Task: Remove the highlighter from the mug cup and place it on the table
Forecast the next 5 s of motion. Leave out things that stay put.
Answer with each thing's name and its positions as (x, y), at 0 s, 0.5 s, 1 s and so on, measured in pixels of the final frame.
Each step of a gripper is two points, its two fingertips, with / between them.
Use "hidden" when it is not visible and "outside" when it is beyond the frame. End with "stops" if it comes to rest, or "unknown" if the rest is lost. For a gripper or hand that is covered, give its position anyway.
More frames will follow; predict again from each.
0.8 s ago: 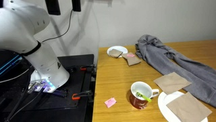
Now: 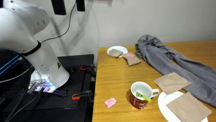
yellow-green highlighter: (143, 97) (143, 97) (143, 97) (143, 97) (143, 97) (143, 97) (143, 97) (143, 97) (144, 96) (147, 94) (150, 82)
gripper: (65, 15)/(82, 11) (105, 25)/(116, 19) (128, 38)/(139, 30) (130, 54)/(146, 45) (127, 68)/(147, 61) (130, 87)/(151, 81) (140, 98)/(161, 92) (144, 100)/(164, 95) (146, 103)/(159, 99) (152, 101)/(155, 100) (159, 91)/(162, 90)

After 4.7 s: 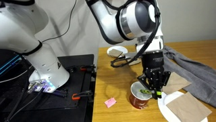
yellow-green highlighter: (150, 92) (151, 73) (153, 53) (139, 47) (131, 53) (127, 62) (125, 68) (126, 73) (127, 77) stops
gripper: (155, 98)/(158, 97) (165, 80)/(168, 79) (167, 53)/(168, 52) (151, 47)/(151, 46) (141, 53)/(141, 52) (136, 63)/(136, 62) (135, 70)/(134, 69) (136, 75)/(135, 74) (137, 79)/(136, 76) (144, 74)/(140, 66) (149, 54)/(144, 47)

